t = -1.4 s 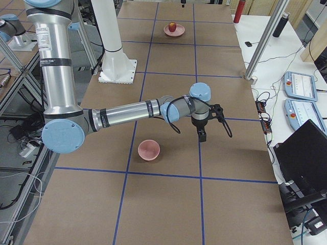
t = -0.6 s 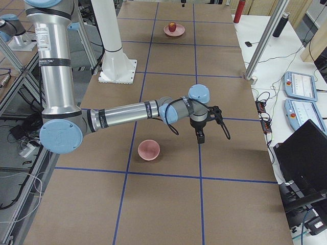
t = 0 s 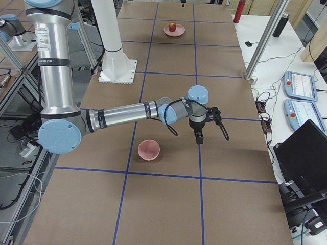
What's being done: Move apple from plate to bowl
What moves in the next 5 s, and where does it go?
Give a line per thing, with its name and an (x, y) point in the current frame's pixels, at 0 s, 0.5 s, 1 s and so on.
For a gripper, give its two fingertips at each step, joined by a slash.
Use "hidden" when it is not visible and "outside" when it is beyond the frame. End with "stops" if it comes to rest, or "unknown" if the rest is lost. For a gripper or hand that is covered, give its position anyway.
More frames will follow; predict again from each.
pink bowl: (149, 150) (149, 150) (149, 150) (149, 150) (149, 150) (149, 150) (149, 150) (149, 150) (149, 150) (152, 147) (161, 137)
robot's right gripper: (195, 128)/(198, 143) (192, 130)/(196, 145) (189, 131)/(193, 145) (178, 132)/(179, 147) (164, 137)/(163, 152) (159, 139)/(158, 154) (158, 144)/(157, 159) (155, 146)/(154, 160) (152, 147)/(151, 161) (151, 152)/(150, 160) (152, 151)/(152, 152)

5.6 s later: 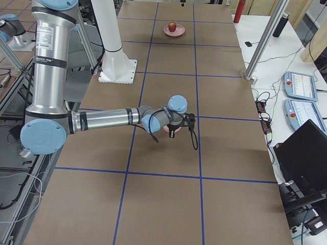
pink bowl: (172, 125) (191, 88) (198, 72) (198, 69) hidden hidden hidden hidden (197, 70) stops
robot's left gripper: (184, 1)/(182, 5) (185, 1)/(183, 5) (185, 1)/(183, 5) (185, 2)/(183, 5) (185, 2)/(183, 5) (186, 2)/(184, 5) (187, 9)/(186, 13) (179, 16)/(179, 20) (174, 20)/(174, 25) (173, 21)/(173, 26) (172, 22)/(171, 27)
robot's right gripper: (179, 124)/(179, 124) (193, 91)/(193, 92) (200, 74)/(200, 74) (197, 72)/(197, 73) (195, 73)/(195, 74) (198, 67)/(195, 74) (203, 72)/(200, 84) (181, 104)/(181, 118) (173, 113)/(173, 128) stops

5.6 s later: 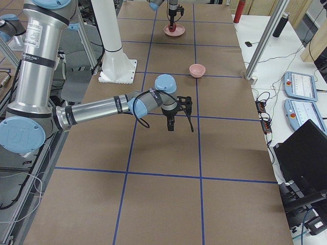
red apple: (172, 27) (172, 27) (177, 29) (185, 39) (192, 51) (199, 63) (201, 67) (199, 67) stops
robot's left gripper: (171, 23)/(171, 28) (171, 23)/(170, 28) (175, 25)/(175, 29) (183, 33)/(184, 37) (196, 48)/(199, 54) (200, 61)/(203, 67) (198, 64)/(200, 70) (197, 63)/(199, 70) (196, 63)/(199, 70) (195, 56)/(197, 63) (188, 31)/(188, 37)

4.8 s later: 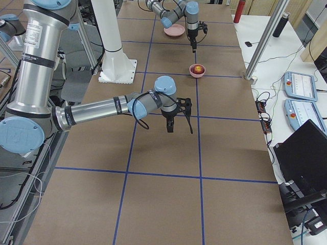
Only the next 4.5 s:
robot's left gripper: (191, 43)/(192, 50) (187, 20)/(186, 25) (186, 7)/(183, 11) (187, 2)/(184, 7) (187, 1)/(184, 5) stops
robot's right gripper: (172, 115)/(172, 130) (173, 116)/(172, 131) (174, 117)/(174, 132) (171, 121)/(171, 137) (170, 125)/(170, 141) (170, 125)/(171, 141) (172, 124)/(172, 140) (172, 125)/(173, 140) stops

